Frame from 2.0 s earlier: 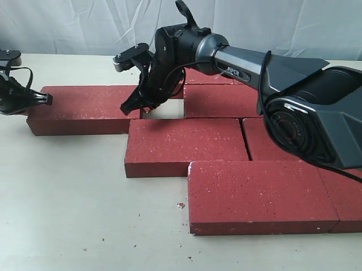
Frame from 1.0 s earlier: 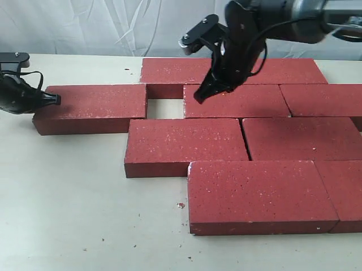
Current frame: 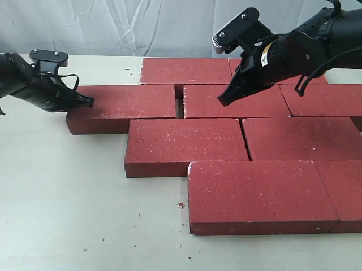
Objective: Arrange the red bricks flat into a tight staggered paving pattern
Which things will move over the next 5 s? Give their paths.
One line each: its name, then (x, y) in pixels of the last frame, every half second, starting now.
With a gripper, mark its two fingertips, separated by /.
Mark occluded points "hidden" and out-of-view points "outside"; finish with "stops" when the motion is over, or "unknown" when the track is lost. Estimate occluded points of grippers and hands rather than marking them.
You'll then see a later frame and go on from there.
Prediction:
red brick: (122, 108) (131, 108) stops
robot's left gripper: (76, 106)/(76, 106) (85, 104)/(85, 104) (78, 102)/(78, 102) (65, 92)/(65, 92) (66, 48)/(67, 48) outside outside outside outside outside outside
robot's right gripper: (239, 81)/(239, 81) (238, 81)/(238, 81) (238, 81)/(238, 81) (235, 77)/(235, 77) (235, 56)/(235, 56) (357, 54)/(357, 54) outside outside outside stops

